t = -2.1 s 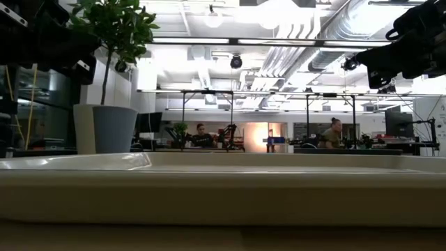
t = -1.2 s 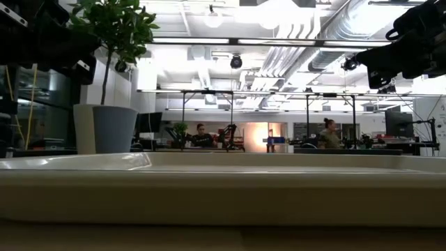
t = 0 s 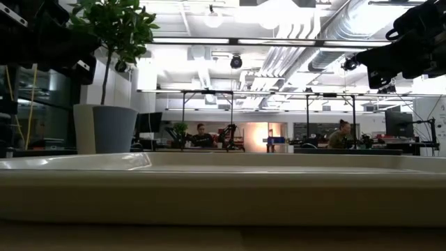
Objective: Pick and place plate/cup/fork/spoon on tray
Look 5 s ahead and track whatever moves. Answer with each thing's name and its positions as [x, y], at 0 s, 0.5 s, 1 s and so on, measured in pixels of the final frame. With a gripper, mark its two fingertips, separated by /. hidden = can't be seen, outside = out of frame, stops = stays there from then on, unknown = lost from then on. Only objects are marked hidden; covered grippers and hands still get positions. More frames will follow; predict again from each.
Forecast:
robot's left gripper: [102, 26]/[102, 26] [102, 26]/[102, 26] [102, 26]/[102, 26] [102, 26]/[102, 26] [102, 26]/[102, 26] [102, 26]/[102, 26] [102, 12]/[102, 12] [102, 11]/[102, 11] [106, 13]/[106, 13] outside outside

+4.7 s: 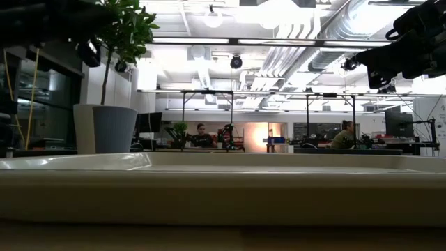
dark teal plate: [348, 154] [348, 154] [348, 154] [348, 154] [348, 154] [348, 154] [351, 150] [320, 120] [298, 125] [301, 157] [307, 155]
robot's left gripper: outside outside outside outside outside outside outside outside [180, 0]/[180, 0] outside outside
robot's right gripper: [356, 60]/[356, 60] [356, 59]/[356, 59] [352, 18]/[352, 18] [318, 81]/[322, 84] [329, 132]/[336, 132] [328, 152]/[335, 150] [329, 154]/[332, 152] [303, 104]/[303, 104] [300, 81]/[300, 81] [322, 163]/[322, 163] [334, 149]/[333, 149]

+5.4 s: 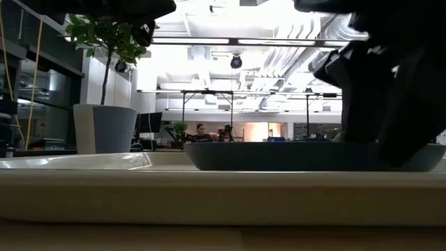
ribbed blue-grey cup: [114, 132] [114, 132] [114, 132] [114, 132] [114, 132] [114, 132] [114, 132] [110, 132] [104, 132] stops
robot's left gripper: outside [171, 6]/[171, 6] [172, 6]/[172, 6] [174, 12]/[174, 12] [176, 17]/[176, 17] [172, 27]/[171, 21] [135, 87]/[141, 85] [134, 102]/[140, 99] [139, 95]/[143, 91] [114, 91]/[117, 88] [112, 107]/[115, 104]
robot's right gripper: [376, 152]/[347, 150] [418, 77]/[392, 75] [337, 56]/[340, 64] [267, 48]/[267, 55] [264, 46]/[263, 53] [264, 49]/[263, 55] [264, 51]/[264, 58] [264, 56]/[264, 62] stops

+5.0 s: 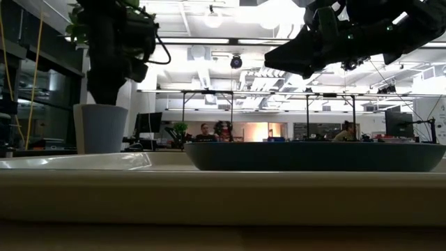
dark teal plate: [315, 158] [315, 158] [315, 158] [315, 158] [315, 158] [315, 158] [312, 157] [303, 157] [298, 156] stops
ribbed blue-grey cup: [104, 132] [117, 121] [130, 109] [165, 103] [234, 105] [303, 107] [343, 109] [339, 111] [344, 100] [346, 101] [340, 116]
robot's left gripper: [112, 107]/[115, 104] [108, 113]/[111, 111] [114, 109]/[114, 109] [163, 61]/[163, 61] [249, 46]/[249, 46] [316, 73]/[316, 73] [318, 86]/[318, 86] [306, 98]/[306, 98] [317, 79]/[317, 79] [321, 75]/[321, 75] [317, 99]/[317, 99]
robot's right gripper: [265, 59]/[265, 65] [265, 59]/[265, 65] [265, 59]/[265, 64] outside outside stops

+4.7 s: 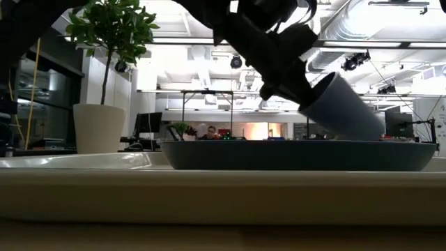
ribbed blue-grey cup: [343, 110] [339, 120] [337, 121] [337, 121] [336, 122] [333, 124] [336, 124] [355, 125] [369, 127] stops
robot's left gripper: [316, 92]/[316, 92] [313, 102]/[313, 102] [312, 103]/[312, 103] [312, 103]/[312, 103] [312, 103]/[312, 103] [312, 103]/[314, 101] [312, 102]/[319, 97] [316, 74]/[322, 68] [308, 34]/[314, 26] [253, 8]/outside [187, 17]/[187, 6]
robot's right gripper: outside outside [338, 45]/[331, 52] [316, 64]/[314, 67] [313, 84]/[313, 84] [316, 88]/[316, 88] [320, 91]/[320, 91] [330, 91]/[330, 91] [331, 93]/[331, 93] [318, 64]/[318, 64] [303, 39]/[303, 39]

